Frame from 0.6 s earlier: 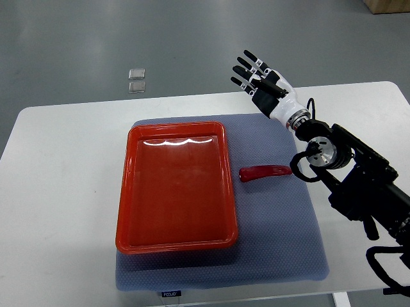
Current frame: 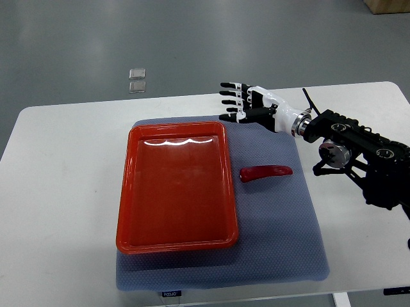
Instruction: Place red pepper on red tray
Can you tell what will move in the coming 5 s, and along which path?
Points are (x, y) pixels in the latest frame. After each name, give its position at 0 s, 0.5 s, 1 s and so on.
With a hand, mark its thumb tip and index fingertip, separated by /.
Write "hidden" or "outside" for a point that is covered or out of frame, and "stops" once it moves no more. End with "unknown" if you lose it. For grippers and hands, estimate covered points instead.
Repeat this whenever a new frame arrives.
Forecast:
red pepper: (265, 172) (265, 172) (265, 172) (265, 172) (264, 168) (264, 150) (263, 131) (217, 124) (171, 162) (166, 184) (168, 188)
black and white robot hand: (220, 117)/(222, 84) (247, 147)/(239, 114) (273, 177)/(256, 143) (265, 180)/(249, 154) (259, 179)/(244, 159) (259, 160)/(244, 145) (259, 141)/(245, 130) (212, 134)/(199, 125) (166, 172)/(154, 164) (158, 190)/(147, 183) (173, 177)/(164, 168)

